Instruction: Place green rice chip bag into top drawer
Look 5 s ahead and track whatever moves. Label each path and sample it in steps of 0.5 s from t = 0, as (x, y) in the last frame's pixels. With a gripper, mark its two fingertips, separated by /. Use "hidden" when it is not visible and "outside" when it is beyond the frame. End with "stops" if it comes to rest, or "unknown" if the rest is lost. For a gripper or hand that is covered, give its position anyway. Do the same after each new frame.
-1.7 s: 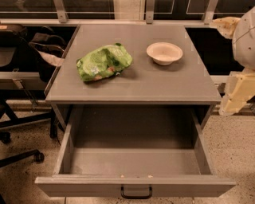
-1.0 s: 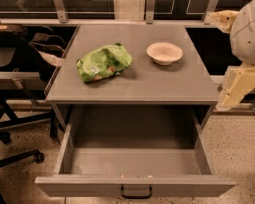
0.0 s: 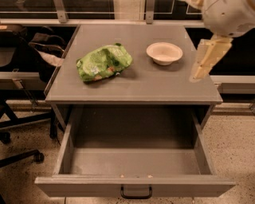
robot gripper: (172, 0)/(193, 80) (153, 2)/(175, 77) (144, 1)/(167, 75) (139, 0)/(162, 70) (133, 0)/(153, 61) (125, 0)/(144, 57) (118, 0)/(137, 54) (113, 0)/(134, 53) (116, 0)/(135, 55) (111, 2)/(130, 58) (106, 8)/(125, 61)

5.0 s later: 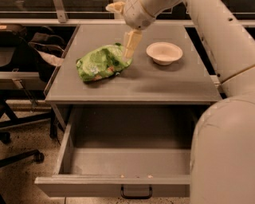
green rice chip bag: (104, 63) (104, 63) (104, 63) (104, 63) (104, 63) (104, 63) (104, 63) (100, 60) (100, 59) (99, 59) (96, 55)
robot gripper: (106, 8)/(125, 61) (100, 13)/(120, 63) (94, 18)/(115, 65) (89, 21)/(112, 67) (88, 24)/(111, 68) (86, 28)/(108, 69) (86, 32)/(105, 67) (89, 43)/(98, 60) (90, 48)/(95, 56) (90, 50)/(93, 53) (88, 45)/(90, 49)

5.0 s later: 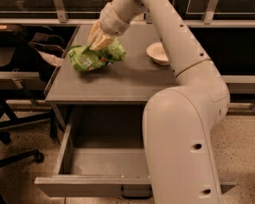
green rice chip bag: (96, 55) (98, 50) (104, 55) (112, 63) (118, 74) (116, 82) (119, 90) (123, 100) (128, 109) (134, 118) (135, 124)
robot gripper: (88, 45)/(90, 49) (90, 39)/(93, 44) (97, 43)/(99, 47) (105, 51)/(108, 55) (111, 62)/(114, 66) (109, 70)/(112, 74) (111, 78)/(114, 82) (115, 87)/(117, 91) (120, 96)/(122, 101) (126, 105)/(127, 111) (127, 112)/(128, 118)

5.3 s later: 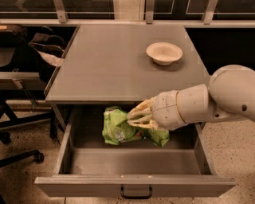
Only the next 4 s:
green rice chip bag: (134, 127) (134, 130) (134, 133) (134, 136) (133, 140) (132, 143) (133, 146) stops
robot gripper: (127, 117)/(128, 122) (128, 120)/(129, 125) (129, 123)/(129, 128) (129, 126)/(129, 131) (129, 129)/(129, 134) (129, 132)/(129, 136) (129, 135)/(129, 139) stops

